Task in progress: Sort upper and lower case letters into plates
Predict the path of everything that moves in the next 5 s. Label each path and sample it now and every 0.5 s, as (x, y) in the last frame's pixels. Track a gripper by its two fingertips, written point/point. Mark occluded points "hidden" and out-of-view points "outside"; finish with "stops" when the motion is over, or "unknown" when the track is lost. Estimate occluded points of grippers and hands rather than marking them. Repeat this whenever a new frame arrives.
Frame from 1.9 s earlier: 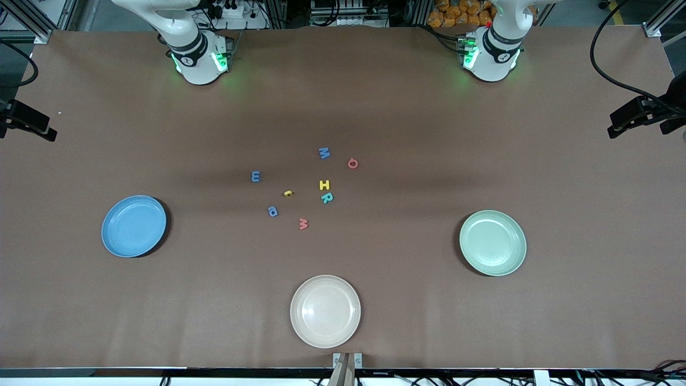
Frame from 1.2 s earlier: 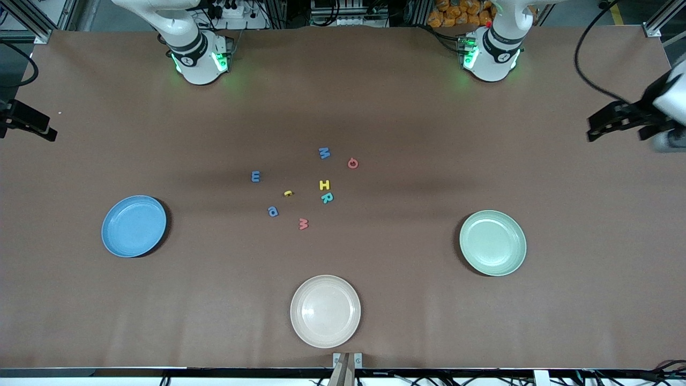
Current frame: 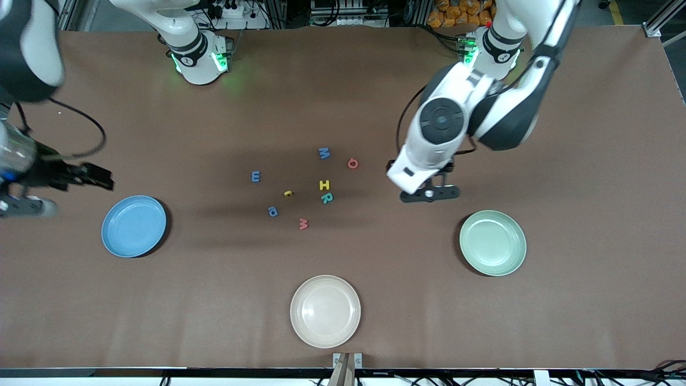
robot's left gripper: (397, 176)/(431, 173) (357, 174)/(386, 169) (345, 168)/(371, 161) (347, 163)/(371, 156) (346, 164)/(369, 158) (346, 165)/(368, 159) (347, 165)/(366, 160) (350, 166)/(360, 164) (362, 186)/(371, 182) (420, 215)/(431, 211) (494, 238)/(505, 235)
robot's right gripper: (73, 189)/(114, 188) (144, 221)/(180, 223) (166, 208)/(194, 218) (167, 186)/(187, 207) (211, 176)/(225, 202) (229, 189)/(239, 215) (255, 195)/(263, 220) (262, 195)/(271, 219) (276, 188)/(286, 212) (283, 176)/(295, 199) (283, 177)/(294, 199)

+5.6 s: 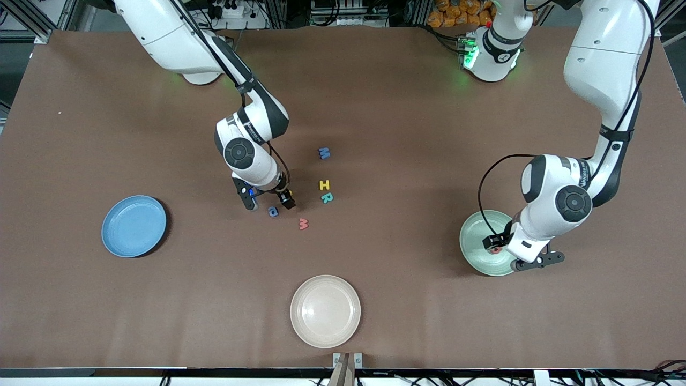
small yellow letter n: (288, 193) (288, 193) (288, 193) (289, 193) (290, 194) hidden hidden hidden hidden hidden (120, 233)
robot's left gripper: (489, 248)/(510, 243) (485, 251)/(514, 245) (489, 245)/(521, 239) (479, 240)/(513, 236) (452, 232)/(486, 228) (413, 223)/(446, 218) (375, 220)/(407, 213) (343, 208)/(372, 199) (327, 199)/(354, 191) (316, 191)/(343, 184) (307, 175)/(333, 168)
robot's right gripper: (280, 179)/(292, 201) (280, 181)/(292, 204) (282, 184)/(292, 203) (288, 195)/(290, 198) (288, 198)/(290, 200) (245, 216)/(247, 219) (177, 226)/(178, 228) (124, 223)/(127, 225) (130, 215)/(150, 230) (161, 213)/(183, 233) (185, 215)/(203, 237)

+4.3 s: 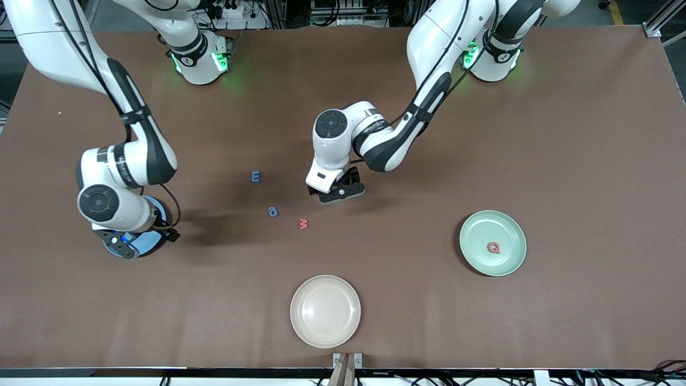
robot's left gripper: (320, 195)/(347, 188) (309, 182)/(335, 175) (312, 168)/(337, 160) (313, 162)/(335, 154) (314, 156)/(334, 149) (317, 157)/(335, 150) (320, 156)/(328, 153) (329, 172)/(338, 168) (397, 213)/(407, 208) (465, 239)/(475, 235) (487, 244)/(499, 239)
robot's right gripper: (151, 214)/(173, 233) (179, 214)/(198, 236) (188, 216)/(206, 239) (208, 222)/(221, 247) (227, 221)/(239, 248) (248, 216)/(258, 242) (250, 215)/(261, 241) (255, 209)/(267, 234) (266, 201)/(280, 223) stops

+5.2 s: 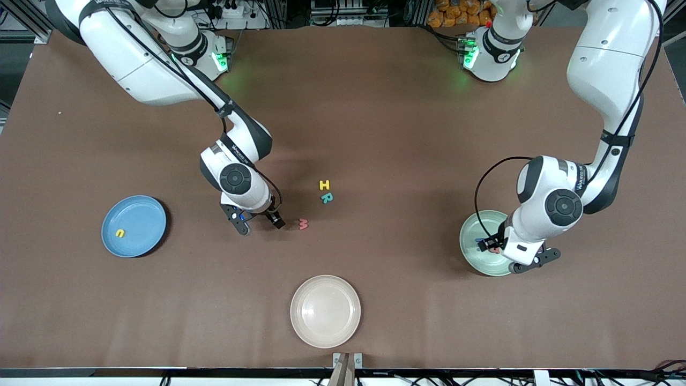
robot's left gripper: (485, 248)/(504, 240) (454, 246)/(482, 237) (407, 231)/(434, 221) (374, 218)/(402, 208) (334, 196)/(363, 189) (312, 187)/(340, 183) (309, 186)/(336, 184) (313, 186)/(337, 185) (316, 187)/(335, 187) (320, 189)/(329, 189) (337, 203)/(348, 200)
robot's right gripper: (263, 200)/(279, 221) (265, 202)/(280, 223) (268, 206)/(279, 221) (271, 210)/(277, 219) (244, 221)/(251, 229) (174, 222)/(182, 229) (99, 221)/(113, 230) (116, 219)/(140, 237) (156, 219)/(177, 238) (185, 214)/(203, 234) (227, 212)/(247, 230)

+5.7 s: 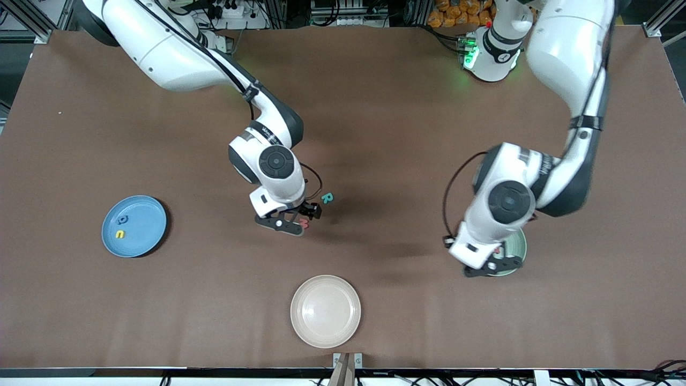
robot's left gripper: (460, 246)/(472, 244) (504, 248)/(515, 247) (503, 250)/(529, 246) (486, 240)/(521, 239) (441, 231)/(474, 241) (407, 221)/(437, 236) (371, 210)/(397, 228) (342, 202)/(362, 223) (323, 189)/(339, 212) (321, 186)/(335, 208) (320, 185)/(334, 207)
robot's right gripper: (282, 209)/(310, 216) (284, 216)/(312, 213) (293, 222)/(320, 218) (286, 225)/(313, 223) (297, 225)/(311, 224) (294, 231)/(302, 231) (232, 250)/(241, 251) (157, 239)/(166, 241) (132, 223)/(147, 226) (153, 216)/(184, 221) (170, 212)/(201, 217)

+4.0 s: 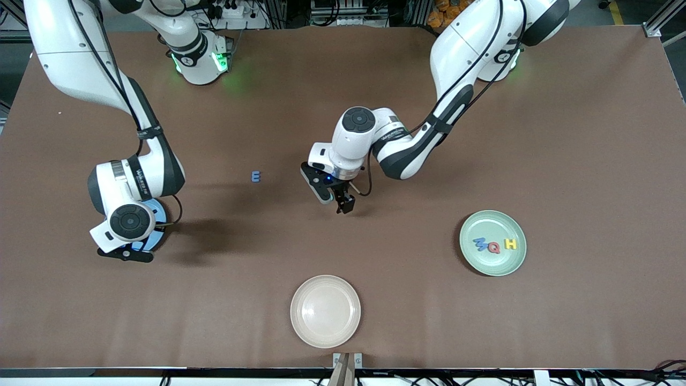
teal letter R: hidden hidden hidden (327, 198) (327, 200) (327, 202) (327, 203) hidden (497, 224) (494, 225) (490, 226)
robot's left gripper: (323, 189)/(338, 211) (321, 185)/(335, 208) (321, 185)/(334, 207) (322, 187)/(335, 208) (322, 189)/(333, 207) (324, 195)/(331, 207) (333, 209)/(337, 216) (382, 224)/(389, 230) (476, 231)/(486, 235) (509, 231)/(519, 233) (498, 231)/(520, 236)
robot's right gripper: (130, 222)/(147, 225) (157, 215)/(188, 220) (170, 212)/(201, 218) (178, 212)/(209, 218) (213, 208)/(242, 212) (230, 188)/(258, 190) (242, 176)/(269, 178) (242, 174)/(268, 175) (243, 175)/(267, 176) (253, 177)/(262, 177) (249, 182)/(256, 183)

